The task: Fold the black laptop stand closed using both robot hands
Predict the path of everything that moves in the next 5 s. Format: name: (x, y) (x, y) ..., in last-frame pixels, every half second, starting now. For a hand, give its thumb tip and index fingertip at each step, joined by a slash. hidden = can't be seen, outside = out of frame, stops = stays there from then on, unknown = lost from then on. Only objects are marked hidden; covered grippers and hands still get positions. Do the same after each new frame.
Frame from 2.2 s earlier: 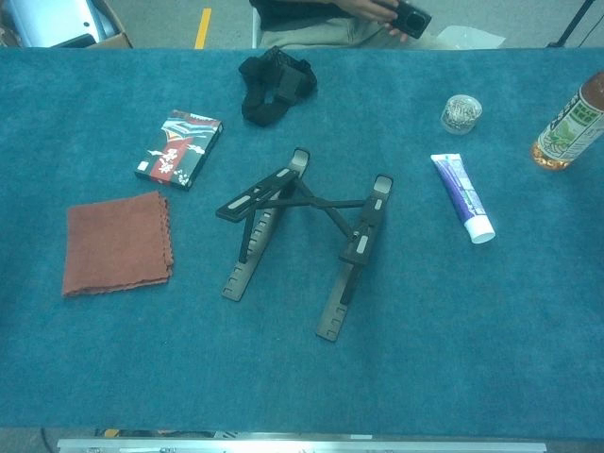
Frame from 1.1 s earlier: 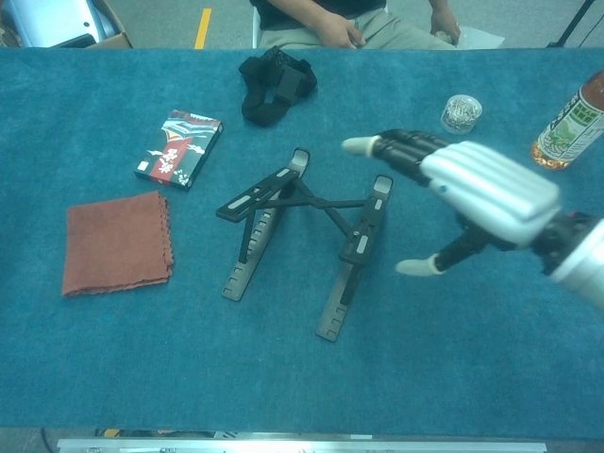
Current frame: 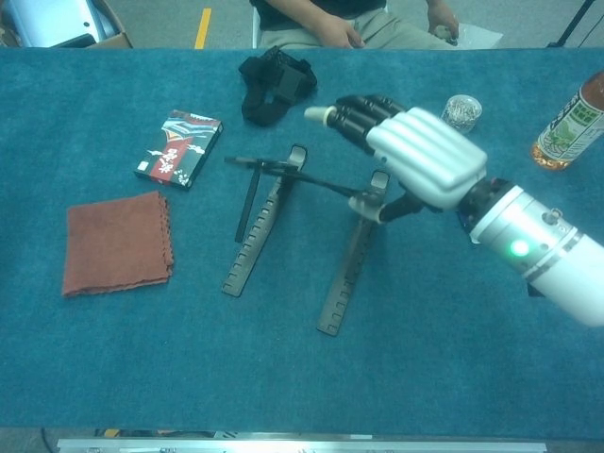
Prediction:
black laptop stand: (305, 217) (313, 189) (321, 169) (332, 164) (335, 164) stops
right robot hand: (351, 201)/(307, 113) (371, 143)/(340, 57) (395, 114)/(374, 28) (408, 101)/(391, 7) (410, 96)/(396, 1) (417, 85)/(407, 0) (397, 115)/(375, 20) (371, 163)/(335, 54) (378, 211)/(344, 126) (387, 217)/(357, 139) (403, 214)/(376, 137)

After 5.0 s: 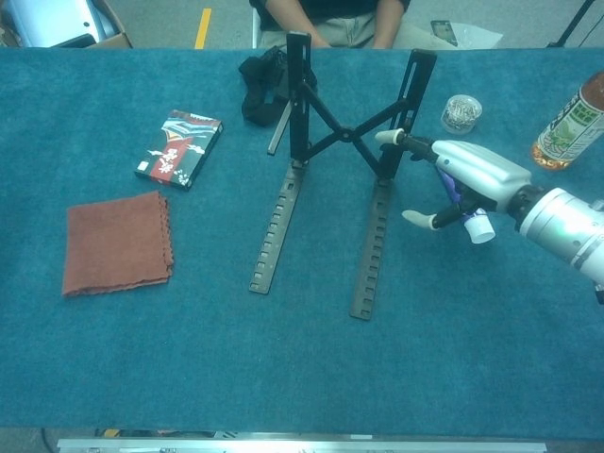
right robot hand: (404, 214)/(377, 137) (403, 218)/(373, 140) (397, 224)/(365, 146) (403, 216)/(376, 142) (349, 205)/(316, 118) (290, 185)/(257, 92) (258, 176)/(233, 91) (261, 185)/(240, 112) (275, 185)/(257, 115) (277, 179)/(248, 92) (348, 128)/(322, 31)

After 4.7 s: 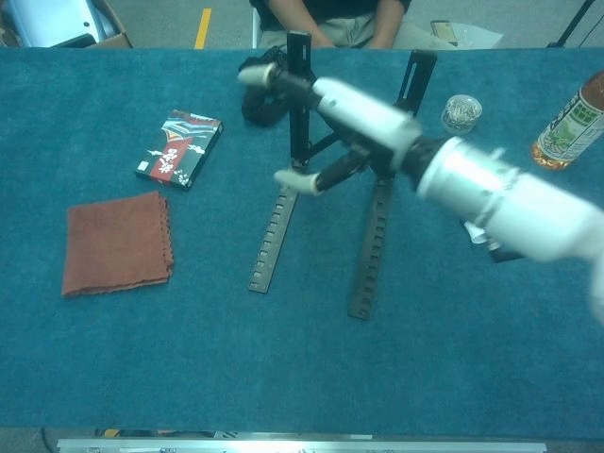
black laptop stand: (338, 163) (338, 163) (338, 164) (335, 176) (325, 217) (324, 224) stops
left robot hand: outside outside outside outside outside outside (64, 224)/(108, 142) (105, 221)/(153, 145) (158, 216)/(209, 147) (193, 212)/(244, 145) (216, 208)/(264, 143)
right robot hand: (277, 176)/(240, 76) (396, 96)/(377, 0) (435, 97)/(420, 3) (421, 139)/(402, 28) (397, 201)/(359, 92) (411, 211)/(366, 99) (430, 232)/(368, 130) (446, 241)/(374, 160) (447, 233)/(373, 168) (435, 233)/(359, 180) (410, 246)/(331, 205)

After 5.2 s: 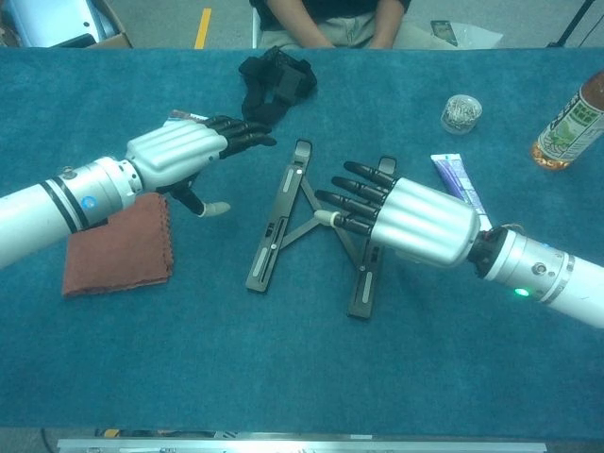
black laptop stand: (324, 227) (324, 227) (324, 227) (324, 227) (322, 226) (317, 223) (310, 222) (303, 222) (299, 222) stops
left robot hand: (227, 207)/(275, 142) (246, 217)/(295, 158) (253, 222)/(302, 166) (256, 225)/(304, 171) (258, 227)/(305, 173) (259, 231)/(303, 174) (259, 235)/(298, 176) (257, 235)/(293, 176) (245, 224)/(288, 164) (206, 190)/(246, 124) (155, 149)/(187, 75)
right robot hand: (397, 251)/(316, 215) (386, 250)/(305, 221) (382, 249)/(302, 221) (381, 248)/(303, 222) (379, 247)/(300, 219) (369, 243)/(287, 213) (357, 239)/(273, 207) (345, 238)/(261, 204) (347, 233)/(261, 195) (348, 233)/(260, 189) (345, 238)/(257, 185)

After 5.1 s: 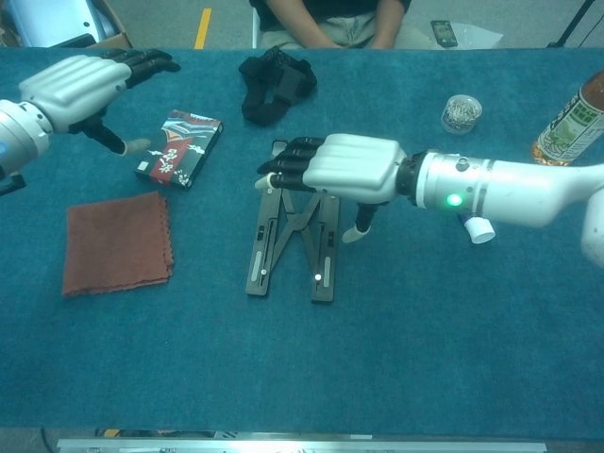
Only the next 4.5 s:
left robot hand: (148, 143)/(179, 68) (134, 138)/(160, 61) (128, 136)/(150, 59) (129, 135)/(151, 58) (131, 137)/(154, 60) (134, 139)/(158, 63) (132, 140)/(156, 63) (99, 135)/(118, 51) outside outside
right robot hand: (344, 239)/(257, 185) (344, 255)/(250, 227) (340, 262)/(246, 239) (334, 263)/(240, 237) (326, 261)/(235, 230) (313, 256)/(230, 225) (306, 236)/(229, 198) (365, 172)/(306, 98) (492, 135)/(469, 31) outside

